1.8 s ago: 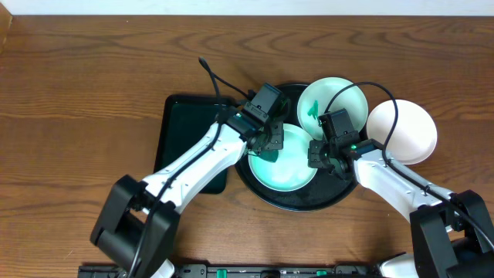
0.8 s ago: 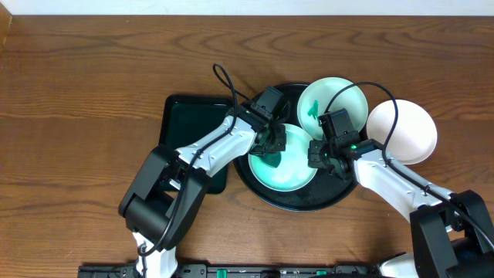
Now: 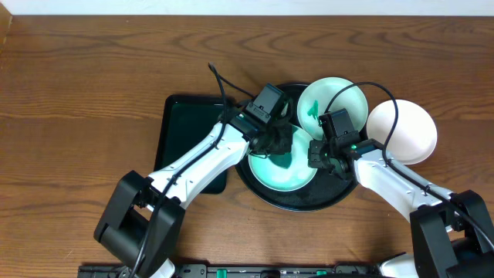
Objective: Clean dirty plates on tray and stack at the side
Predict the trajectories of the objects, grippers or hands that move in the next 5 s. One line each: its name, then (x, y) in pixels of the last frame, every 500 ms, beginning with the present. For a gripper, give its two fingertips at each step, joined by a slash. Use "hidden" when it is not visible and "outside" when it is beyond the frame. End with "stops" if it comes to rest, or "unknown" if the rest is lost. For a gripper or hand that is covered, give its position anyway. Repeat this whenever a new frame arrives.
green sponge: (279, 153) (264, 151) (262, 152) (262, 152) (262, 152) (261, 154) (264, 157) (268, 160) (273, 163) (273, 164) (267, 162)
robot's left gripper: (282, 144)/(284, 144) (264, 140)/(266, 140) (262, 142)/(264, 141) (262, 142)/(264, 141) (262, 142)/(264, 141) (260, 142)/(262, 142) (264, 151)/(266, 151) (268, 153)/(270, 153) (279, 158)/(281, 158) (286, 154)/(288, 154) (268, 151)/(269, 151)

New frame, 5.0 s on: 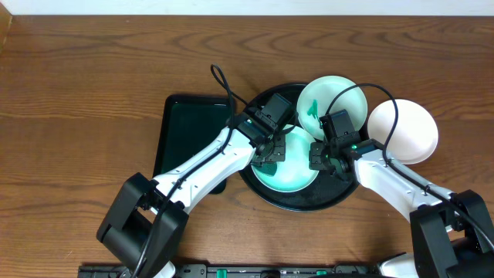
robot's left gripper: (268, 151)/(269, 151) (267, 150)/(268, 150) (266, 150)/(268, 150) (265, 148)/(267, 148) (262, 145)/(264, 145) (262, 145)/(264, 145) (262, 145)/(264, 145) (260, 147)/(261, 147) (262, 151)/(264, 151) (268, 155)/(270, 155) (277, 161)/(279, 161)

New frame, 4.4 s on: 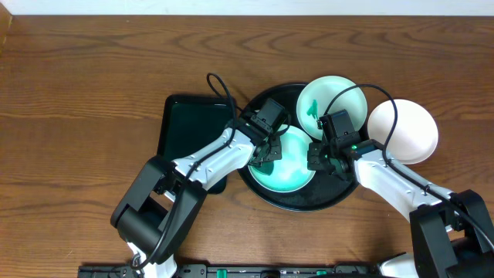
green sponge: (265, 160) (274, 162) (278, 163) (268, 159) (269, 163) (277, 169) (274, 163) (268, 160) stops
robot's left gripper: (267, 154)/(269, 154) (274, 159)/(276, 159) (282, 151)/(283, 151) (268, 147)/(270, 147) (270, 155)/(272, 155) (283, 164)/(284, 164) (277, 144)/(279, 144) (266, 146)/(268, 146) (265, 151)/(266, 151) stops

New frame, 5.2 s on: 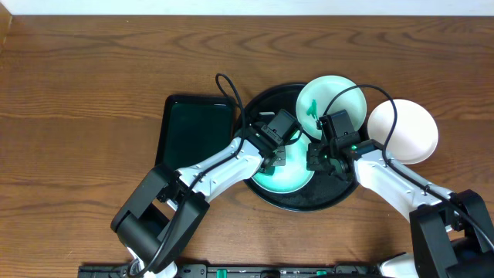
green sponge: (267, 163) (268, 164) (269, 164) (270, 165) (271, 158) (271, 153) (268, 161) (269, 163) (268, 162) stops
robot's left gripper: (264, 152)/(266, 152) (265, 152)/(266, 152) (267, 154)/(268, 154) (272, 157)/(274, 157) (277, 140)/(279, 140) (268, 138)/(270, 138) (265, 151)/(267, 151) (269, 153)/(271, 153) (281, 157)/(283, 157) (265, 147)/(266, 147) (263, 156)/(265, 156)

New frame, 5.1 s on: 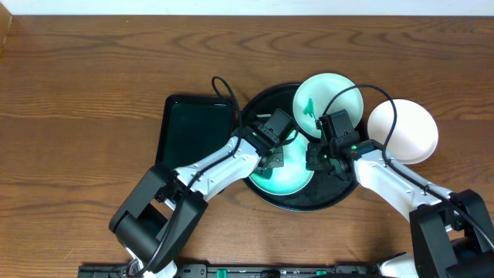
green sponge: (265, 164) (268, 154) (204, 141) (185, 146) (186, 150) stops
mint green plate: (280, 161) (280, 161) (279, 161) (279, 161) (279, 161) (279, 161) (279, 161) (277, 157) (268, 143) (237, 134) (219, 128)
robot's left gripper: (265, 157)/(267, 157) (278, 154)/(280, 153) (197, 122)/(199, 121) (181, 139)/(183, 139) (183, 148)/(189, 148) (173, 135)/(187, 132) (141, 119)/(171, 109) stops
robot's right gripper: (312, 157)/(312, 157) (313, 157)/(313, 157) (312, 157)/(312, 157) (312, 157)/(312, 157) (312, 157)/(312, 157) (308, 158)/(315, 158) (311, 160)/(311, 160) (311, 155)/(311, 155) (308, 135)/(308, 135) (268, 124)/(268, 124) (248, 119)/(248, 119)

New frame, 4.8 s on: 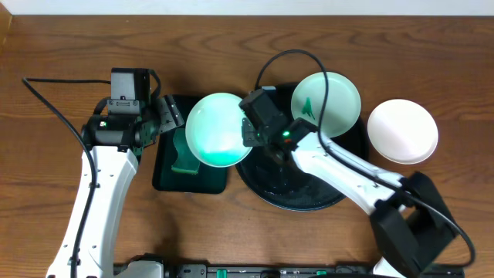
mint green plate: (220, 130) (217, 127) (212, 116) (204, 99) (201, 81) (202, 80) (202, 80) (203, 83) (207, 96) (230, 98) (288, 74)
robot's right gripper: (254, 124)/(254, 124) (246, 115)/(246, 115) (244, 100)/(244, 100) (231, 82)/(231, 82) (221, 70)/(221, 70) (221, 71)/(221, 71) (220, 69)/(220, 69) (221, 72)/(221, 72) (237, 90)/(237, 90) (253, 85)/(253, 85) (335, 68)/(335, 68)

